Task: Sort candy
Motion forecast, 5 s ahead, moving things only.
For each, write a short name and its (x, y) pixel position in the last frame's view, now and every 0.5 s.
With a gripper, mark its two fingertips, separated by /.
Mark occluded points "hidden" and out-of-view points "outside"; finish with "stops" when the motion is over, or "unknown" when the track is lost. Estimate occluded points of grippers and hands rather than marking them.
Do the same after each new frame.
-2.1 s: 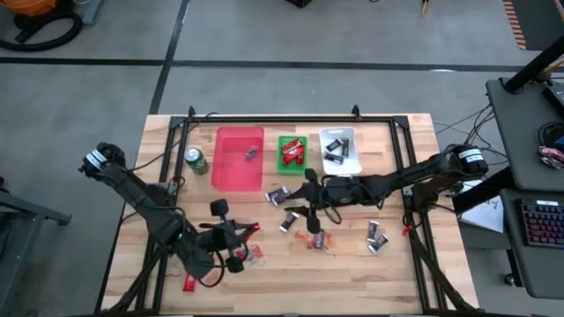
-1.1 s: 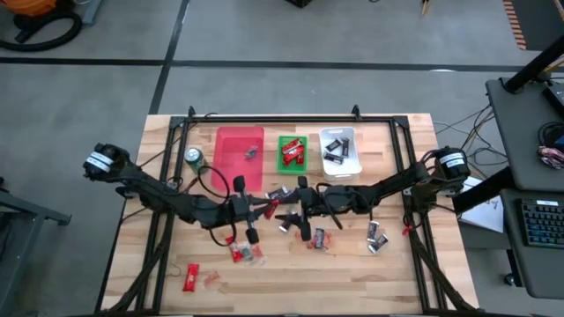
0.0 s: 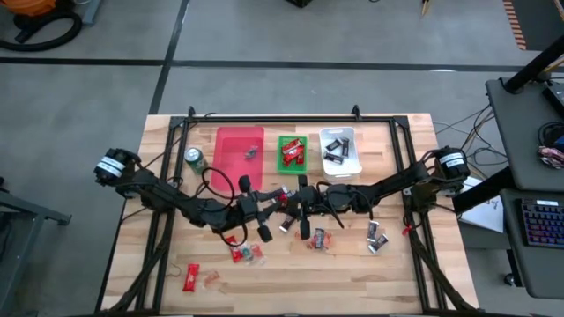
red candy bar: (281, 200) (289, 176) (295, 158) stops
robot's left gripper: (284, 195)/(285, 199) (271, 183)/(277, 192) (269, 184)/(276, 193) (269, 185)/(275, 195) (260, 222)/(262, 232) (244, 248)/(243, 258) (244, 243)/(244, 253) (245, 246)/(244, 251) (243, 238)/(243, 238) (240, 169)/(240, 169) (228, 144)/(228, 144)
robot's right gripper: (275, 208)/(275, 206) (279, 186)/(279, 185) (296, 159)/(298, 156) (294, 162)/(299, 155) (290, 179)/(292, 172) (293, 197)/(295, 189) (294, 197)/(295, 190) (294, 198)/(296, 190) (294, 198)/(296, 190) (294, 191)/(296, 184) (294, 191)/(296, 184)

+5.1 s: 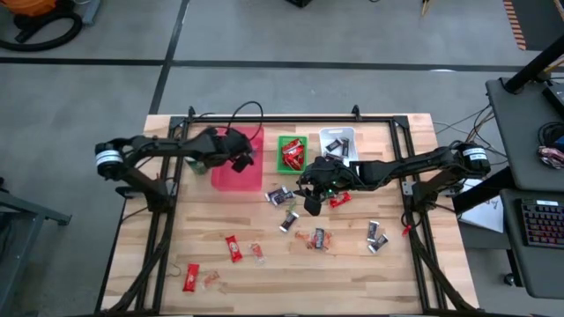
robot's left gripper: (228, 145)/(228, 145) (230, 145)/(231, 146) (233, 146)/(238, 150) (251, 171)/(255, 178) (257, 203)/(259, 211) (258, 209)/(260, 217) (258, 209)/(260, 217) (261, 210)/(263, 218) (267, 213)/(269, 221) (273, 218)/(274, 226) (273, 218)/(275, 226)
robot's right gripper: (294, 191)/(296, 184) (294, 188)/(297, 180) (292, 171)/(295, 163) (305, 189)/(309, 182) (319, 219)/(319, 210) (308, 230)/(308, 221) (306, 240)/(306, 231) (304, 238)/(304, 233) (299, 232)/(299, 231) stops

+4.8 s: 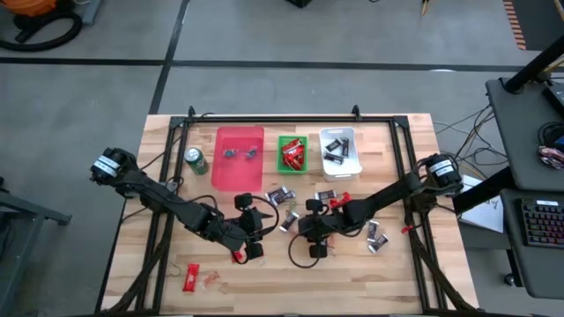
orange wrapped candy: (301, 236) (301, 236) (301, 236) (295, 232) (289, 229) (284, 226) (282, 226) hidden hidden hidden hidden
robot's left gripper: (273, 218)/(275, 226) (273, 218)/(275, 226) (273, 218)/(275, 226) (274, 218)/(276, 227) (275, 222)/(276, 230) (278, 220)/(280, 228) (280, 220)/(281, 224) (267, 196)/(268, 196) (236, 149)/(236, 149) (235, 149)/(239, 153) (244, 162)/(248, 166)
robot's right gripper: (300, 235)/(300, 229) (299, 232)/(299, 231) (298, 237)/(299, 227) (297, 239)/(297, 232) (295, 232)/(295, 231) (285, 222)/(285, 222) (284, 222)/(284, 222) (287, 207)/(289, 199) (288, 204)/(291, 194) (297, 207)/(300, 198) (315, 226)/(319, 218)

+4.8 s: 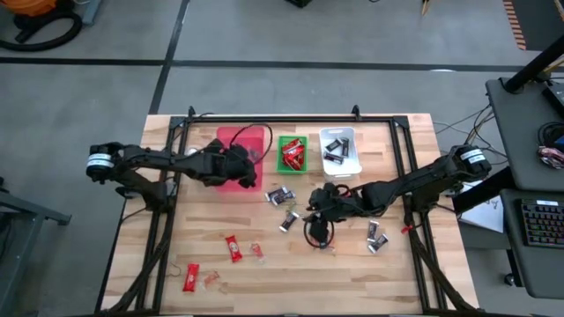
red candy bar: (340, 200) hidden hidden hidden hidden hidden (330, 202) (312, 209) (308, 211) (305, 211) (301, 191)
robot's left gripper: (238, 154)/(242, 158) (250, 170)/(254, 175) (253, 186)/(256, 192) (254, 194)/(257, 200) (255, 194)/(257, 200) (255, 194)/(258, 200) (256, 195)/(259, 201) (259, 196)/(262, 202) stops
robot's right gripper: (304, 219)/(307, 211) (340, 228)/(347, 221) (346, 214)/(348, 205) (338, 205)/(339, 196) (338, 205)/(340, 196) (339, 203)/(339, 202) (332, 204)/(332, 204) (314, 188)/(314, 188) (308, 210)/(308, 206) (304, 216)/(305, 207) (303, 209)/(303, 208)

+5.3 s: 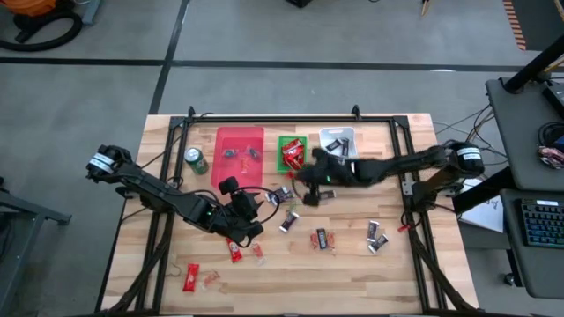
red candy bar: (298, 175) (290, 148) stops
robot's left gripper: (260, 195)/(263, 200) (260, 195)/(263, 201) (261, 216)/(263, 222) (256, 243)/(255, 249) (257, 249)/(257, 255) (258, 249)/(257, 258) (256, 246)/(254, 258) (257, 250)/(257, 254) (253, 235)/(253, 235) (244, 165)/(244, 165) (229, 139)/(230, 140)
robot's right gripper: (295, 175)/(295, 174) (289, 143)/(290, 139) (291, 155)/(295, 147) (292, 191)/(293, 183) (295, 208)/(295, 199) (296, 210)/(295, 201) (296, 210)/(295, 201) (298, 216)/(297, 207) (316, 231)/(315, 222) stops

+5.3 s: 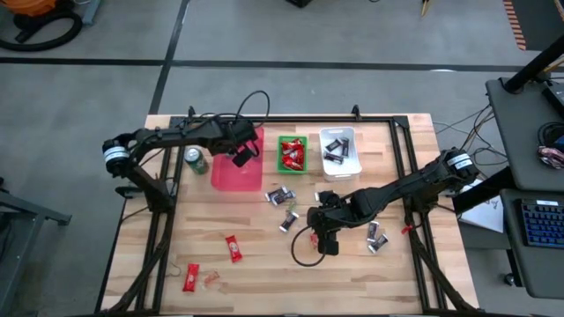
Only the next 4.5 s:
brown and silver candy bar: (373, 231) (373, 231) hidden hidden hidden hidden (342, 200) (336, 153) stops
robot's left gripper: (229, 138)/(232, 141) (244, 154)/(247, 159) (260, 181)/(261, 187) (257, 186)/(258, 192) (256, 186)/(258, 192) (259, 186)/(261, 192) (271, 193)/(273, 199) (272, 197)/(274, 203) (268, 205)/(270, 211) (246, 231)/(249, 236)
robot's right gripper: (315, 233)/(316, 224) (322, 231)/(325, 222) (374, 225)/(381, 219) (370, 232)/(378, 229) (364, 230)/(368, 228) (355, 225)/(358, 224) (339, 198)/(341, 196) (345, 151)/(348, 149) (341, 149)/(350, 144) (332, 158)/(340, 152)

